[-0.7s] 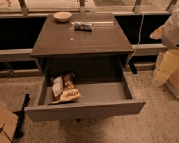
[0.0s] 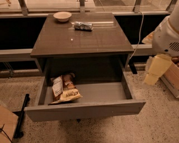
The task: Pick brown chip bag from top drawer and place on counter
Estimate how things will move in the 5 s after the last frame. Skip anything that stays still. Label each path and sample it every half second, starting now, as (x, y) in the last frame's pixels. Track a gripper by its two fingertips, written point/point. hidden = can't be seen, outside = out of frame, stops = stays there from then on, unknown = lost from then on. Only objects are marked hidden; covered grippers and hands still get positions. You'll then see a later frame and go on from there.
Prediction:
robot gripper: (146, 85)/(143, 41) (134, 87)/(135, 44) (120, 89)/(126, 49) (95, 87)/(106, 54) (82, 85)/(95, 56) (74, 84)/(89, 59) (69, 87)/(84, 66) (63, 90)/(79, 74) (58, 94)/(75, 82) (59, 92)/(70, 83) (62, 84)/(67, 80)

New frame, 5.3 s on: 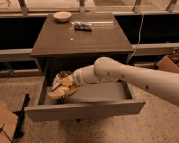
brown chip bag: (65, 85) (76, 75) (89, 65) (105, 48) (110, 31) (111, 20) (109, 21) (108, 21) (106, 23) (107, 25) (107, 33)
robot gripper: (62, 82)/(67, 78) (73, 70)/(78, 66) (86, 59)/(92, 54) (102, 41)/(108, 35) (107, 25)/(113, 18) (108, 14)/(113, 8) (105, 15)/(110, 10) (105, 15)/(109, 11) (104, 18)/(108, 14) (103, 19)/(109, 13) (99, 22)/(109, 11)

